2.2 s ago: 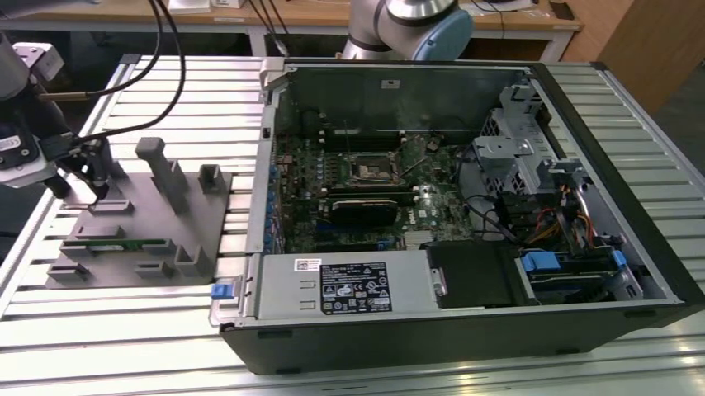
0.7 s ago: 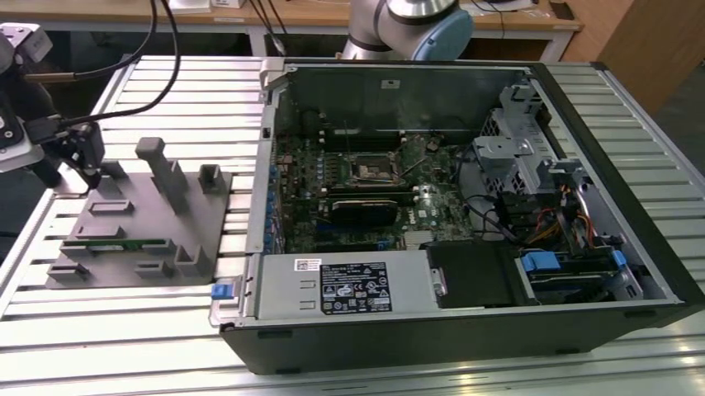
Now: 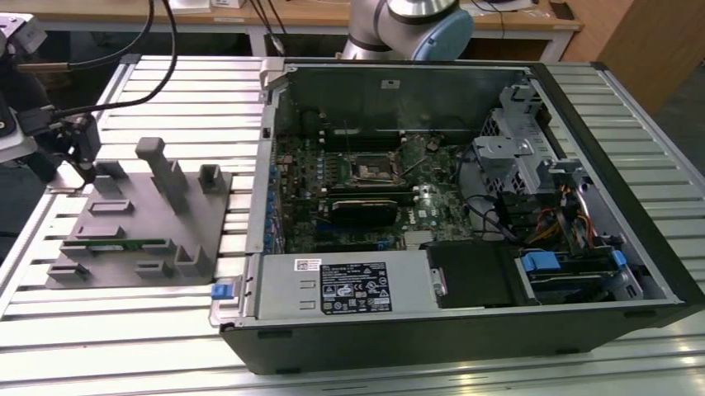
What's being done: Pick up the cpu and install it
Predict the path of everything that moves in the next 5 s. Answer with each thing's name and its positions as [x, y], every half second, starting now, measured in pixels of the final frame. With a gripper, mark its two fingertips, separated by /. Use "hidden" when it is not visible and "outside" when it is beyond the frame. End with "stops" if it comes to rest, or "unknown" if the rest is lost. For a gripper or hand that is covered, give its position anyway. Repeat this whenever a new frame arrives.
silver square CPU: [66, 177] [62, 174] [59, 171] [55, 167] [51, 163] [47, 157] [42, 152] [38, 147] [32, 140] [27, 133] [22, 126]
gripper: [103, 191]/[69, 191] [100, 188]/[66, 188] [97, 184]/[63, 184] [94, 181]/[60, 181] [92, 177]/[56, 177] [88, 172]/[52, 172] [84, 168]/[48, 168] [81, 163]/[44, 162] [77, 158]/[39, 157] [72, 152]/[34, 151] [68, 146]/[29, 145]

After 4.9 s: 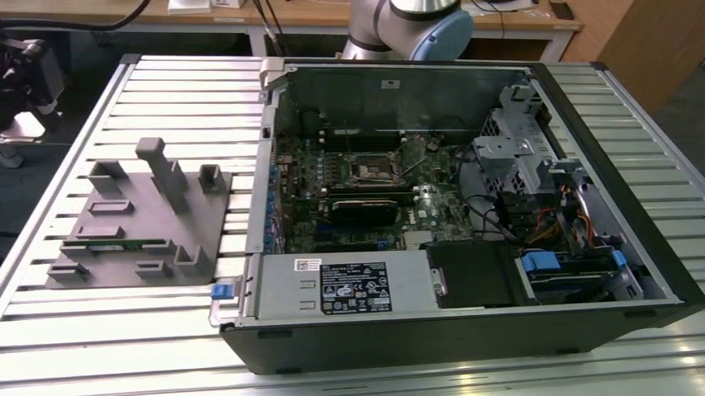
silver square CPU: [23, 128] [18, 119] [12, 111] [7, 103] [2, 94] [0, 88] [1, 87] [7, 87] [13, 87] [20, 87] [27, 87]
gripper: [69, 147]/[30, 146] [64, 140]/[25, 140] [59, 132]/[19, 132] [53, 124]/[11, 123] [47, 117]/[5, 116] [44, 113]/[2, 112] [49, 113]/[6, 112] [55, 112]/[13, 112] [62, 112]/[19, 112] [69, 112]/[26, 112] [76, 112]/[34, 111]

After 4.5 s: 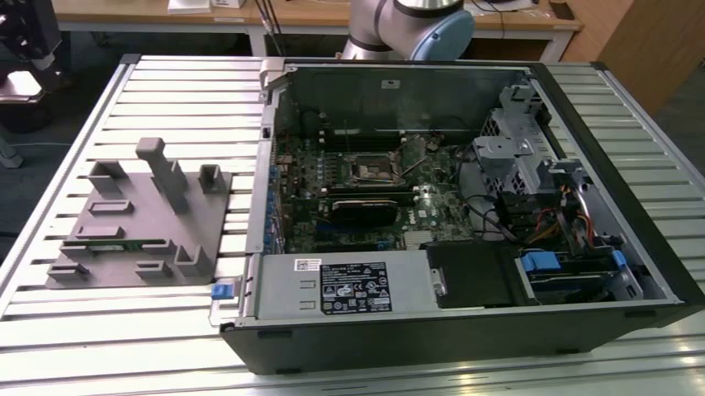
silver square CPU: [20, 87] [27, 87] [35, 87] [43, 87] [50, 87] [56, 87] [63, 87] [70, 87] [78, 87] [86, 87] [98, 87]
gripper: [69, 112]/[26, 112] [76, 112]/[34, 111] [82, 112]/[41, 111] [90, 112]/[48, 111] [96, 111]/[54, 111] [101, 111]/[60, 111] [107, 111]/[65, 111] [114, 111]/[72, 110] [122, 111]/[80, 110] [130, 111]/[88, 110] [140, 110]/[99, 110]

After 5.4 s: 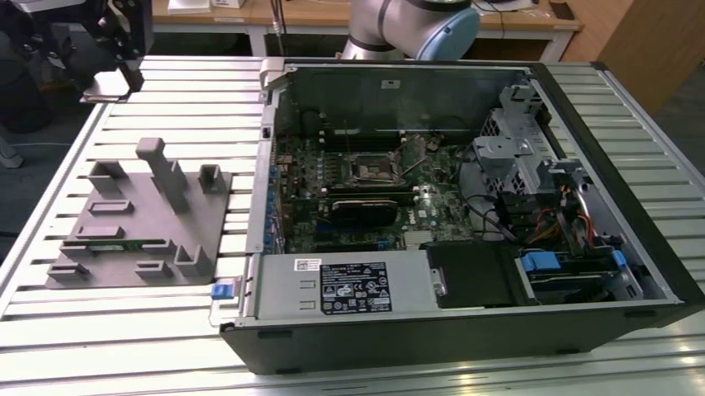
silver square CPU: [107, 87] [118, 87] [127, 87] [136, 87] [143, 87] [151, 87] [158, 87] [166, 87] [172, 87] [178, 87] [187, 87]
gripper: [148, 110]/[107, 110] [158, 110]/[117, 109] [165, 110]/[124, 109] [172, 109]/[131, 109] [179, 109]/[138, 109] [186, 109]/[145, 109] [192, 109]/[152, 109] [199, 109]/[159, 108] [205, 109]/[165, 108] [211, 109]/[171, 108] [218, 108]/[178, 108]

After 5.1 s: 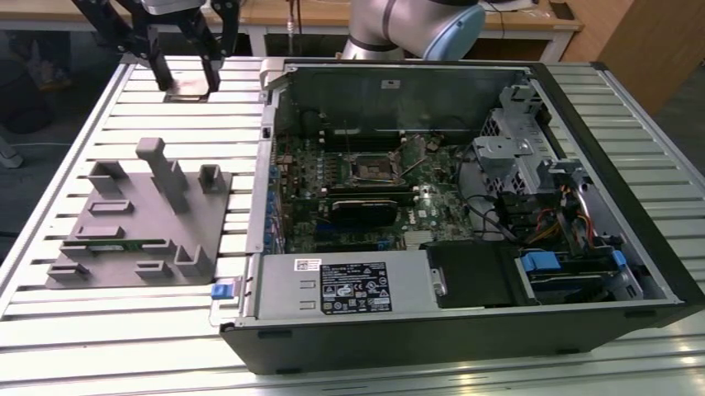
silver square CPU: [188, 87] [195, 87] [200, 87] [210, 87] [222, 87] [236, 87] [248, 86] [260, 86] [273, 85] [285, 85] [295, 85]
gripper: [219, 108]/[179, 108] [225, 108]/[186, 108] [232, 108]/[192, 108] [241, 108]/[201, 107] [252, 108]/[213, 107] [263, 107]/[224, 106] [275, 106]/[237, 106] [287, 106]/[248, 105] [298, 105]/[260, 104] [308, 104]/[270, 103] [317, 103]/[279, 103]

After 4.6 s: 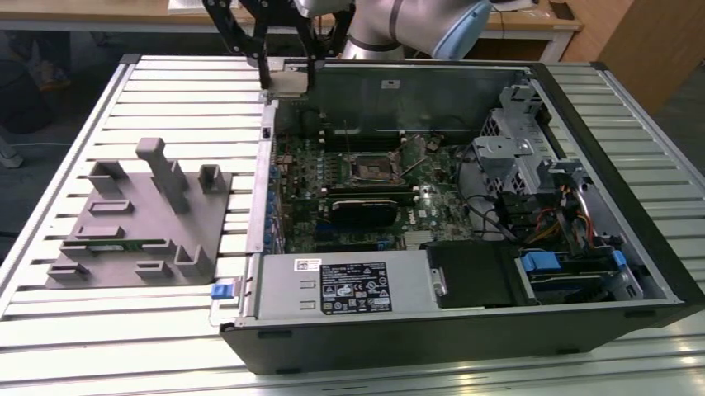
silver square CPU: [287, 85] [297, 85] [307, 85] [317, 85] [328, 84] [351, 81] [366, 81] [379, 81] [389, 81] stops
gripper: [310, 104]/[272, 103] [318, 103]/[281, 103] [327, 103]/[290, 102] [336, 102]/[300, 102] [348, 102]/[312, 101] [368, 99]/[333, 98] [385, 98]/[349, 98] [400, 98]/[365, 98] [404, 98]/[369, 98] stops

